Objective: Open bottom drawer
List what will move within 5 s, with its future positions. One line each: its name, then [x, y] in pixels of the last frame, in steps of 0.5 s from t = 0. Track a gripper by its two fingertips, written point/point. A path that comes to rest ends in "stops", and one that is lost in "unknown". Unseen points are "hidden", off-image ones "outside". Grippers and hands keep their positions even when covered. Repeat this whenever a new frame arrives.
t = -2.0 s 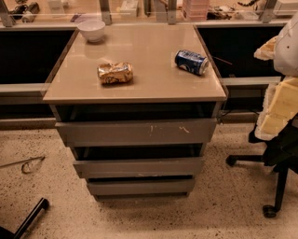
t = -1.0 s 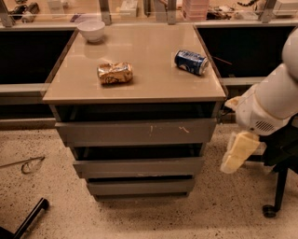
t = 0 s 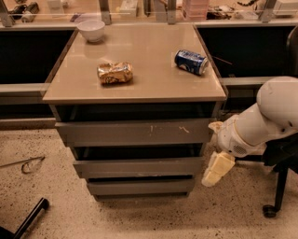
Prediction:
robot gripper: [210, 126]/[206, 184] [201, 134]/[196, 187] [193, 143]/[186, 190] [189, 155]/[181, 200] [185, 165]/[177, 208] [181, 174]/[173, 214] [177, 183]/[170, 221] [175, 186]/[168, 224] [173, 190]/[167, 226] [173, 190]/[165, 225] [174, 184]/[164, 220]

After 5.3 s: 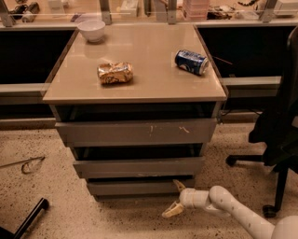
gray bottom drawer: [141, 186] [141, 186] [141, 186] [141, 186] [141, 186] [141, 187] [141, 189] [141, 189] [141, 190] [141, 196] [141, 200]
robot gripper: [174, 181]/[163, 216] [172, 179]/[161, 213] [170, 175]/[156, 205] [167, 174]/[155, 204] [165, 174]/[153, 204] [165, 174]/[153, 206] [165, 178]/[153, 210] [165, 178]/[153, 210] [165, 181]/[152, 214] [165, 190]/[153, 222] [164, 192]/[152, 225]

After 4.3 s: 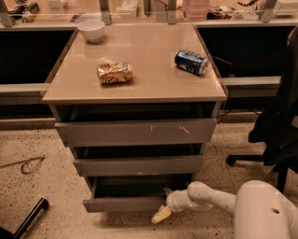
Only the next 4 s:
gray bottom drawer: [141, 194] [141, 198] [141, 200] [141, 200] [141, 202] [141, 205] [141, 208] [141, 213] [141, 218]
robot gripper: [165, 189]/[153, 221] [164, 191]/[152, 224] [165, 196]/[152, 230] [167, 201]/[153, 236] [168, 206]/[153, 237] [168, 210]/[153, 237] [167, 214]/[153, 237] [169, 223]/[154, 237] [170, 233]/[155, 237]

